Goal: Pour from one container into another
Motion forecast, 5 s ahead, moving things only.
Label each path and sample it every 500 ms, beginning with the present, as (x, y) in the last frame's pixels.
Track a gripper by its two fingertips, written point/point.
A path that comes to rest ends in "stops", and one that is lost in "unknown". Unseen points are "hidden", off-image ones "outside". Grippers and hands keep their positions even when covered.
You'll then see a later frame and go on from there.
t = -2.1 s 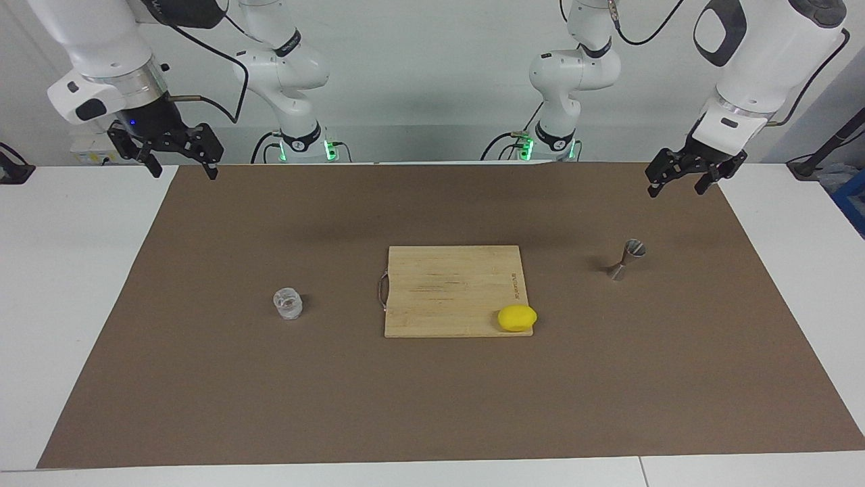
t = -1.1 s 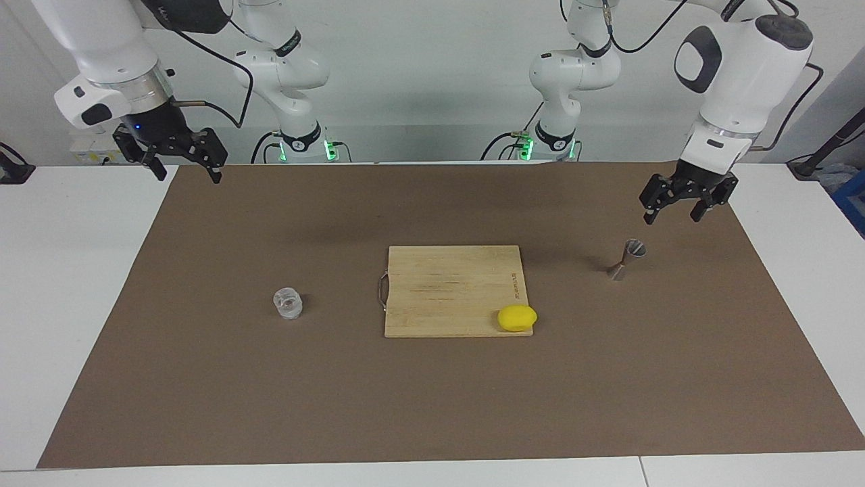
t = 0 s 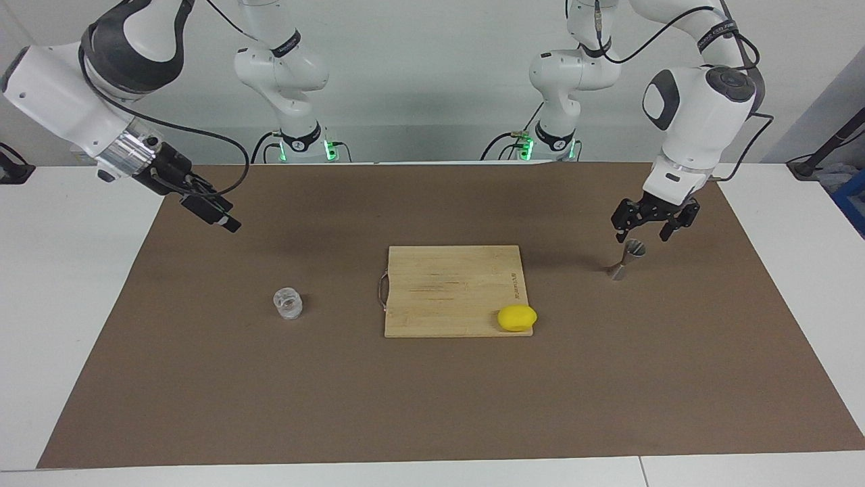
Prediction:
robot's left gripper: (622, 239)/(663, 238) (613, 237)/(653, 236) (628, 221)/(665, 237) (660, 214)/(693, 242) (664, 226)/(690, 257) (650, 223)/(671, 256) (643, 238)/(665, 268) (638, 237)/(659, 267) (629, 236)/(648, 265) (623, 236)/(640, 266) (623, 235)/(640, 265)
robot's right gripper: (231, 210)/(238, 228) (251, 218)/(252, 241) (256, 239)/(242, 275) (266, 262)/(253, 300) (272, 278)/(259, 315) (284, 284)/(271, 320) (288, 286)/(275, 321) (295, 288)/(283, 323) stops

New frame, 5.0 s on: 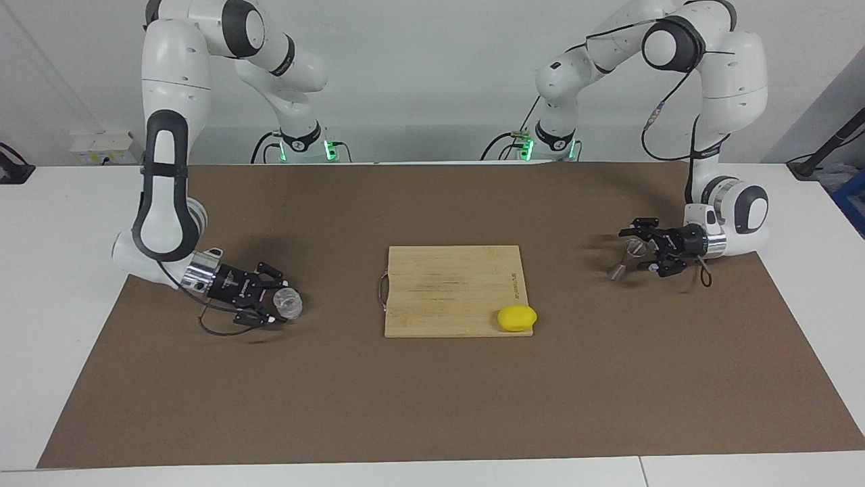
small clear glass cup: (288, 303) (288, 304) (292, 304) (296, 301) (298, 290) (315, 269) (338, 254) (352, 249) (369, 246) (381, 251) (393, 252)
metal jigger: (627, 260) (627, 259) (623, 256) (616, 255) (588, 253) (536, 255) (487, 260) (452, 265) (447, 270) stops
robot's left gripper: (622, 235)/(640, 265) (622, 238)/(633, 259) (623, 241)/(631, 257) (618, 240)/(626, 257) (591, 233)/(596, 250) (532, 238)/(537, 256) (480, 248)/(487, 267) (443, 253)/(450, 270) (439, 257)/(447, 274) stops
robot's right gripper: (297, 295)/(288, 321) (297, 299)/(290, 318) (304, 297)/(299, 316) (304, 296)/(298, 315) (307, 285)/(301, 305) (323, 263)/(318, 283) (342, 248)/(340, 268) (361, 241)/(361, 260) (375, 238)/(377, 257) (385, 247)/(386, 266) (396, 247)/(398, 266)

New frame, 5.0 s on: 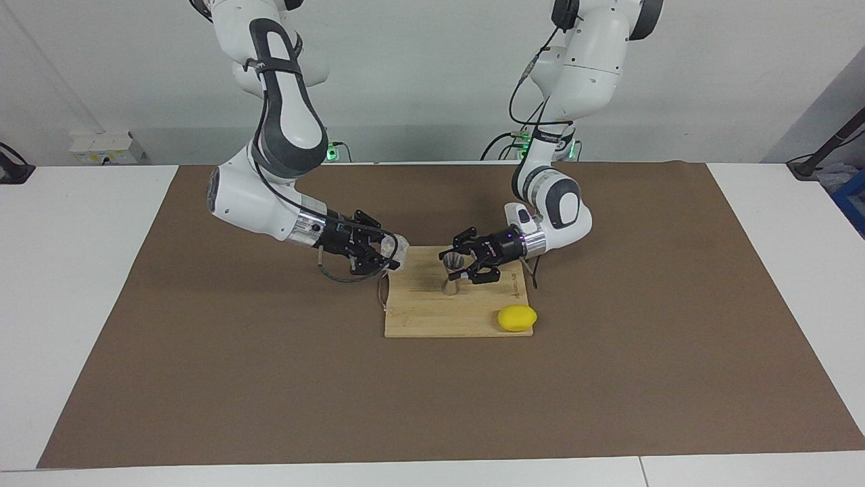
small clear glass cup: (393, 252) (402, 250) (410, 250) (418, 251) (423, 251) (427, 248) (431, 247) (437, 246) stops
robot's left gripper: (442, 259)/(451, 278) (448, 255)/(465, 285) (479, 254)/(497, 284) (515, 243)/(531, 272) (560, 227)/(573, 256) (611, 209)/(620, 239) (660, 188)/(668, 220) (670, 172)/(683, 208) (654, 151)/(680, 185) (640, 148)/(681, 170) (641, 157)/(686, 165)
robot's right gripper: (396, 247)/(398, 265) (405, 246)/(406, 265) (408, 247)/(410, 266) (421, 248)/(423, 268) (420, 249)/(423, 268) (421, 246)/(426, 264) (423, 245)/(427, 263) (431, 245)/(433, 263) stops

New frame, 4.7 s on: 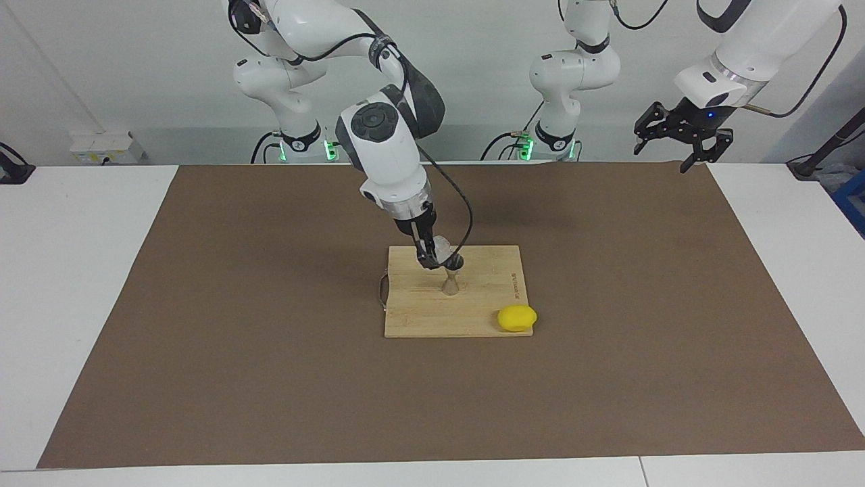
robot's left gripper: (640, 152)/(683, 168) (636, 159)/(681, 163) (637, 158)/(681, 160) (639, 157)/(683, 159) (649, 170)/(692, 171) (651, 196)/(696, 197) (652, 201)/(695, 201) (653, 198)/(696, 197) (651, 197)/(694, 196) (653, 193)/(697, 191) (655, 189)/(699, 187)

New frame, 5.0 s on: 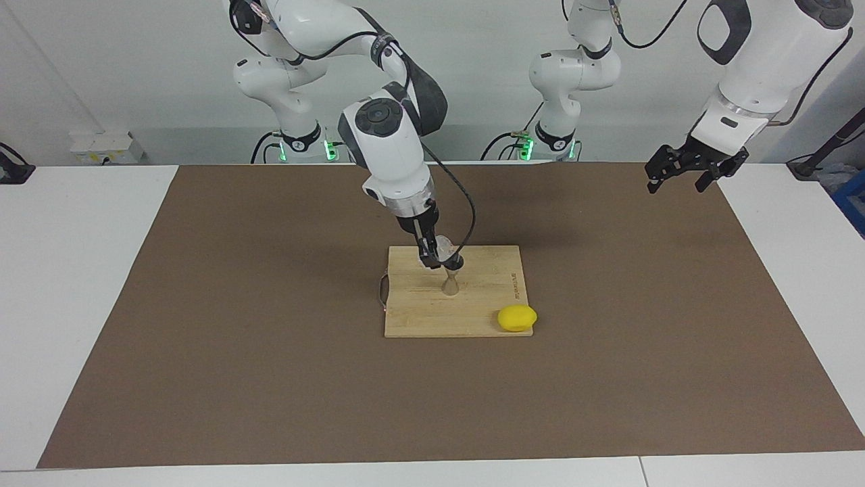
small clear glass cup: (439, 250) (419, 256) (387, 270) (342, 277) (318, 274) (298, 284) (288, 294) (293, 297) stops
robot's right gripper: (433, 248)/(436, 266) (420, 252)/(419, 272) (389, 266)/(385, 287) (347, 271)/(342, 292) (322, 264)/(321, 284) (302, 280)/(300, 299) (294, 290)/(291, 308) (300, 292)/(297, 311) (298, 294)/(294, 312) (297, 295)/(292, 315) (291, 285)/(283, 318)

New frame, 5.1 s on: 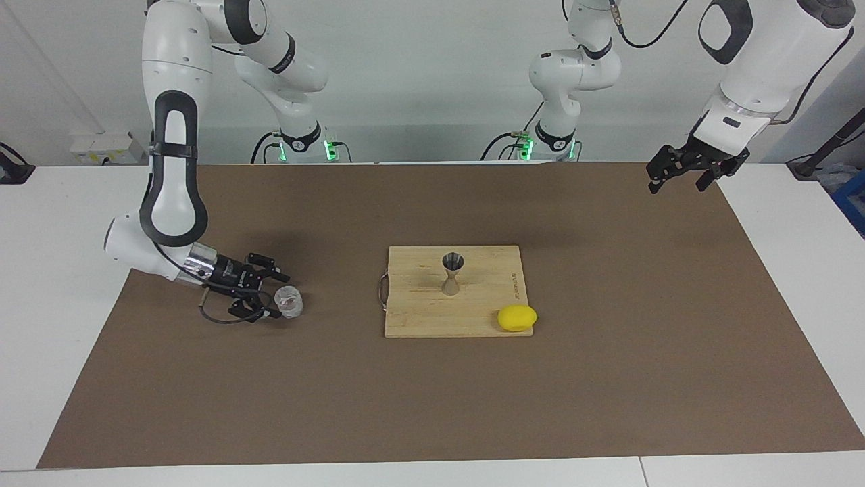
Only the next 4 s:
robot's right gripper: (288, 281)/(280, 314) (261, 256)/(262, 286) (245, 258)/(266, 278) (240, 249)/(277, 262) (199, 210)/(241, 219) (183, 171)/(228, 179) (171, 169)/(220, 173) (173, 169)/(222, 173) (178, 169)/(227, 173)

